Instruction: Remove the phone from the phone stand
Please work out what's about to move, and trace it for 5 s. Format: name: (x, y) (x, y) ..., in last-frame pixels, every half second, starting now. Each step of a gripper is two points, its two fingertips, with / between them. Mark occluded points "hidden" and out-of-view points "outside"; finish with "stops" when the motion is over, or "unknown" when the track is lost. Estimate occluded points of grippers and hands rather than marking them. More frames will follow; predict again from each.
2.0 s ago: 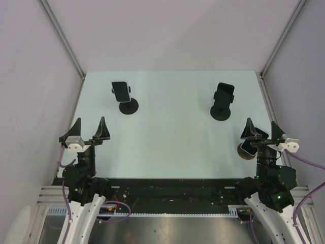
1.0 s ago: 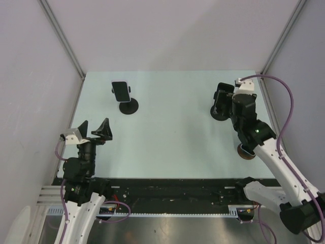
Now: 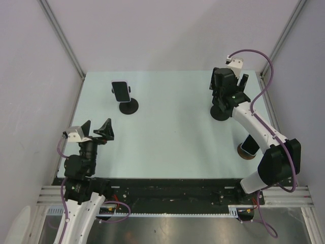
black phone: (224, 95) (223, 95) (216, 96) (196, 105) (172, 117) (162, 130) (163, 130) (164, 131) stops
black phone stand with round base: (221, 107) (221, 106) (216, 108) (197, 117) (177, 129) (168, 140) (170, 140) stops
robot's left gripper: (90, 120)/(109, 118) (91, 120)/(109, 118) (95, 119)/(114, 118) (106, 118)/(124, 120) (115, 119)/(132, 123) (134, 123)/(147, 132) (130, 121)/(143, 127) (136, 124)/(150, 130) (140, 125)/(153, 132) (147, 127)/(157, 134) (152, 125)/(159, 132)
robot's right gripper: (219, 82)/(238, 86) (216, 82)/(234, 85) (217, 86)/(227, 86) (215, 93)/(216, 93) (175, 116)/(176, 115) (165, 129)/(166, 128) (167, 130)/(169, 128) (158, 128)/(170, 114) (159, 126)/(169, 117) (164, 125)/(165, 124) (164, 127)/(165, 125)

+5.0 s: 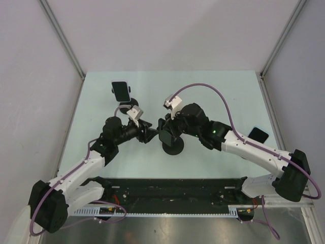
black phone: (166, 132) (166, 132) (167, 134) (167, 135) (168, 140) (168, 140) (168, 139) (169, 139) (167, 142) (168, 141) (169, 137)
robot's left gripper: (152, 125)/(159, 131) (159, 129)/(159, 129) (158, 131)/(158, 131) (156, 131)/(156, 131) (147, 125)/(151, 127) (154, 131)/(161, 138) (159, 135)/(162, 140) (160, 138)/(160, 138) (152, 127)/(155, 128) (147, 126)/(156, 135) (155, 127)/(168, 139)
robot's right gripper: (164, 127)/(165, 126) (164, 127)/(165, 126) (165, 130)/(166, 128) (165, 130)/(166, 129) (166, 136)/(167, 134) (167, 134)/(168, 133) (166, 135)/(167, 133) (166, 136)/(166, 134) (162, 144)/(163, 143) (168, 133)/(169, 132) (170, 130)/(171, 129)

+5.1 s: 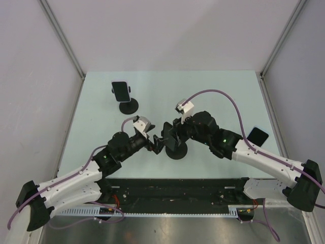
robot's left gripper: (155, 126)/(169, 138) (161, 124)/(177, 134) (166, 125)/(183, 133) (160, 122)/(178, 129) (157, 119)/(175, 126) (158, 121)/(175, 128) (161, 126)/(177, 132) (168, 126)/(169, 126) (172, 128)/(174, 128) stops
robot's right gripper: (168, 131)/(173, 127) (177, 128)/(192, 120) (190, 130)/(205, 125) (184, 140)/(197, 133) (170, 152)/(180, 142) (164, 155)/(173, 144) (180, 141)/(194, 133) (177, 143)/(190, 135) (171, 141)/(183, 135) (172, 142)/(183, 135) (175, 143)/(186, 134)

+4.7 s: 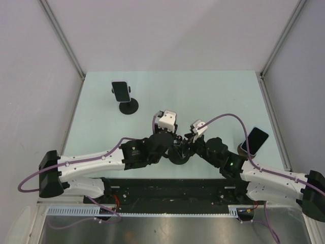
black phone: (171, 134) (171, 134) (170, 133) (166, 133) (165, 133) (169, 133) (170, 131) (170, 130) (171, 129) (171, 129) (167, 129)
black phone stand with round base: (178, 149) (178, 150) (177, 151) (176, 152) (175, 151) (177, 151) (179, 148) (179, 146) (179, 144) (178, 143) (173, 142)
robot's left gripper: (172, 129)/(174, 129) (173, 130)/(175, 130) (169, 129)/(170, 130) (164, 129)/(166, 129) (163, 129)/(164, 130) (168, 130)/(170, 130) (169, 128)/(171, 128) (169, 127)/(171, 127) (169, 126)/(171, 126) (170, 124)/(172, 124) (166, 124)/(167, 124)
robot's right gripper: (174, 143)/(185, 134) (173, 146)/(181, 137) (172, 144)/(175, 140) (169, 145)/(172, 141) (168, 145)/(171, 140) (173, 143)/(184, 132) (171, 146)/(182, 137) (168, 142)/(177, 136) (171, 139)/(176, 136) (174, 136)/(178, 134) (187, 129)/(187, 129)

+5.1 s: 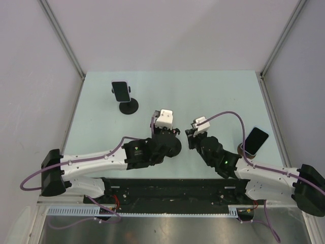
black phone stand with round base: (171, 142) (177, 145) (178, 145) (175, 142) (175, 142) (176, 140) stops
robot's right gripper: (186, 130)/(187, 130) (172, 142)/(180, 136) (169, 140)/(178, 135) (170, 136)/(181, 133) (169, 140)/(178, 136) (181, 134)/(181, 134) (182, 136)/(189, 133) (172, 140)/(188, 131) (171, 146)/(186, 135) (168, 145)/(183, 134) (171, 137)/(186, 130)

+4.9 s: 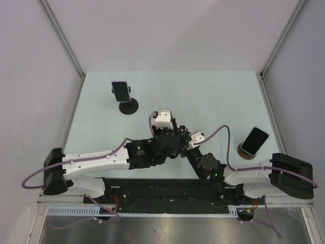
black phone: (171, 128) (172, 127) (169, 128) (166, 131) (166, 135) (167, 138) (161, 138) (149, 138) (140, 132) (132, 128) (126, 130)
black phone stand with round base: (177, 142) (178, 140) (175, 140) (172, 145) (170, 152) (172, 156) (175, 158) (178, 158) (180, 155) (191, 136) (208, 113)
robot's left gripper: (171, 127)/(173, 127) (171, 125)/(173, 125) (168, 126)/(170, 127) (164, 128)/(165, 129) (165, 133)/(166, 134) (167, 137)/(168, 138) (162, 136)/(163, 137) (150, 136)/(152, 137) (138, 130)/(140, 131) (129, 123)/(131, 124) (121, 128)/(123, 128)
robot's right gripper: (171, 137)/(186, 131) (174, 135)/(185, 130) (174, 138)/(183, 132) (179, 137)/(191, 130) (170, 150)/(180, 137) (168, 149)/(174, 141) (167, 149)/(170, 145) (170, 149)/(173, 144) (172, 145)/(175, 141) (183, 130)/(188, 127) (224, 91)/(229, 91)

